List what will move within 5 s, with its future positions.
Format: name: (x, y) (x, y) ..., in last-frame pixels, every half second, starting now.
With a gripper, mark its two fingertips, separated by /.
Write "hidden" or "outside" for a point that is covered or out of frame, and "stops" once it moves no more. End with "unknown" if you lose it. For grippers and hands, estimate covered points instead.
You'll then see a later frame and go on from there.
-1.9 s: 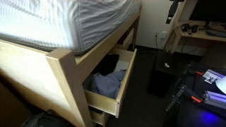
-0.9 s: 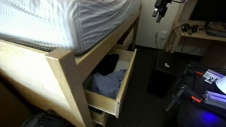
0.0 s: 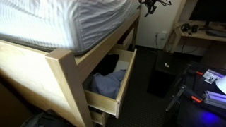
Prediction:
gripper: (145, 17)/(138, 9) (142, 15)/(135, 8) (140, 23)/(134, 18) (141, 25)/(134, 20) (142, 39)/(136, 36) (141, 40)/(133, 38) (138, 40)/(132, 36) (138, 39)/(131, 34) (134, 37)/(128, 32) (132, 37)/(126, 33) (132, 37)/(127, 33)

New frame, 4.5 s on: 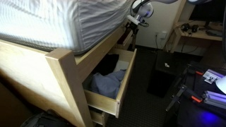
gripper: (132, 37)/(126, 32) (132, 37)/(127, 33) (132, 38)/(126, 35) (144, 36)/(138, 32) (146, 35)/(140, 31) (144, 39)/(137, 37) (140, 39)/(133, 37) (137, 39)/(130, 38) (133, 43)/(126, 40) stops

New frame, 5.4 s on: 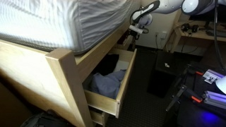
wooden drawer with red clothes: (124, 40) (124, 40) (124, 40) (124, 40) (125, 41) (126, 41) (126, 42) (127, 42) (127, 42) (129, 43) (134, 45)
gripper: (134, 42)/(127, 39) (135, 43)/(129, 39) (129, 45)/(123, 41) (128, 48)/(121, 44) (130, 48)/(124, 45) (133, 48)/(127, 46) (137, 48)/(131, 46) (138, 48)/(133, 47) (138, 47)/(132, 46) (143, 40)/(136, 39) (156, 40)/(148, 40)

